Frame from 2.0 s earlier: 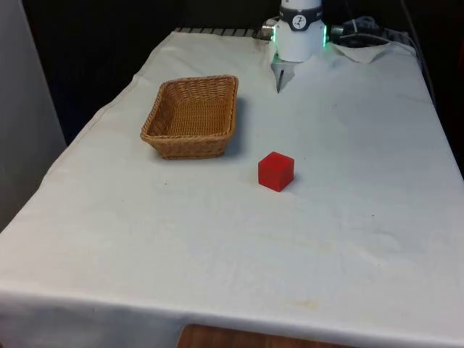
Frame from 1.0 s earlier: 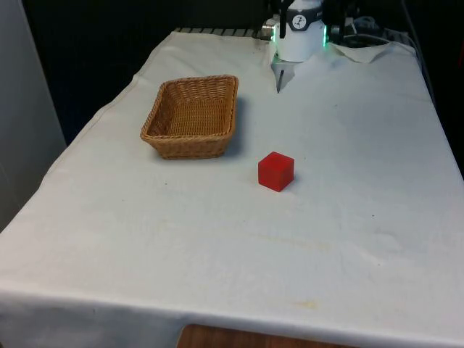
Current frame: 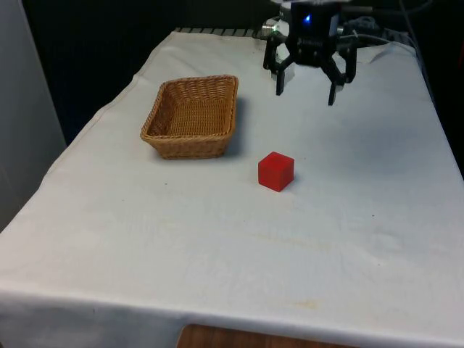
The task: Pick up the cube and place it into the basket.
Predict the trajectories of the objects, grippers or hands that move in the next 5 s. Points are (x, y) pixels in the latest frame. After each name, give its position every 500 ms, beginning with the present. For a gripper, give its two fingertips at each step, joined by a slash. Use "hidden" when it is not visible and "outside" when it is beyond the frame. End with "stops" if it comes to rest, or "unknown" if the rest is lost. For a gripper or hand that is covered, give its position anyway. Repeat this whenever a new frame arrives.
red cube: (276, 171) (276, 171) (276, 171) (276, 171) (276, 171) (276, 171) (278, 172) (278, 169) (278, 149) (277, 130) (272, 105)
black two-finger gripper: (278, 94)/(331, 104) (270, 115)/(319, 127) (255, 138)/(300, 153) (251, 152)/(295, 169) (255, 161)/(297, 179) (260, 164)/(299, 183) (264, 167)/(295, 182) (267, 165)/(291, 178) (266, 147)/(291, 159) (265, 128)/(291, 141) (260, 105)/(286, 117)

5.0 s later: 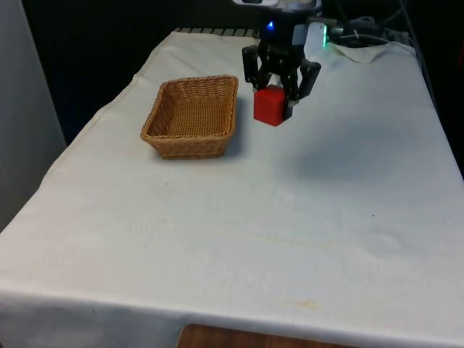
red cube: (272, 105) (267, 86) (255, 68) (243, 56) (231, 52) (220, 52) (213, 53) (208, 57) (200, 70) (193, 82) (192, 88)
black two-finger gripper: (260, 105)/(286, 117) (254, 86)/(282, 96) (244, 69)/(271, 79) (232, 58)/(258, 67) (221, 54)/(246, 63) (210, 53)/(234, 61) (203, 54)/(226, 62) (198, 58)/(221, 66) (190, 71)/(213, 79) (183, 83)/(206, 90) (182, 89)/(204, 96)

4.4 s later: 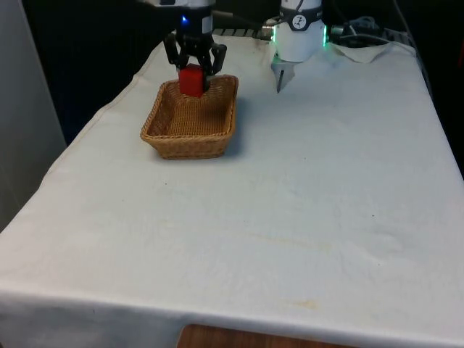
red cube: (194, 80) (193, 87) (192, 93) (190, 101) (187, 107) (187, 110) (188, 113) stops
black two-finger gripper: (183, 82)/(206, 89) (183, 88)/(205, 95) (182, 93)/(203, 101) (180, 100)/(202, 109) (178, 106)/(199, 115) (178, 109)/(199, 118) (177, 109)/(203, 119) (174, 108)/(207, 120) (170, 100)/(205, 112) (168, 88)/(203, 98) (167, 74)/(203, 81)

